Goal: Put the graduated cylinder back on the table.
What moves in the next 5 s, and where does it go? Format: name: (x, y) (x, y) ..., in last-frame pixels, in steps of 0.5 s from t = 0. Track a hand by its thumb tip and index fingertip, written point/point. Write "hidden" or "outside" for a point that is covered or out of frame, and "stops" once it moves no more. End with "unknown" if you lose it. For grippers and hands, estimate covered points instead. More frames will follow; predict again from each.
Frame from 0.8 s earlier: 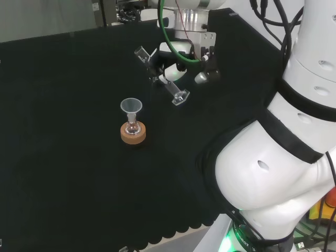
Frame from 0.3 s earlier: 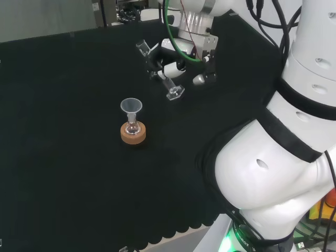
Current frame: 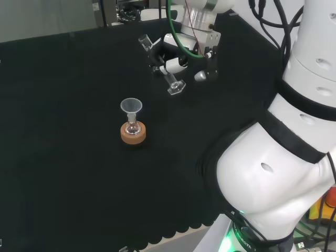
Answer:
clear glass graduated cylinder: (161, 65) (154, 75) (140, 77) (140, 76) (140, 75) (141, 76) (141, 77) stops
robot hand: (155, 69)/(152, 59) (148, 79)/(144, 69) (133, 82)/(131, 72) (134, 81)/(132, 71) (135, 80)/(133, 70) (135, 81)/(133, 71) (135, 82)/(133, 72) stops

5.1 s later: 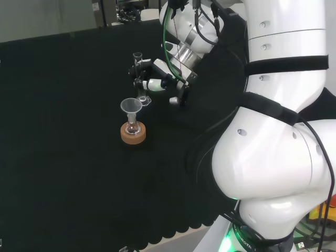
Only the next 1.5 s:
robot hand: (136, 83)/(131, 73) (134, 83)/(130, 63) (140, 80)/(134, 58) (146, 77)/(138, 54)

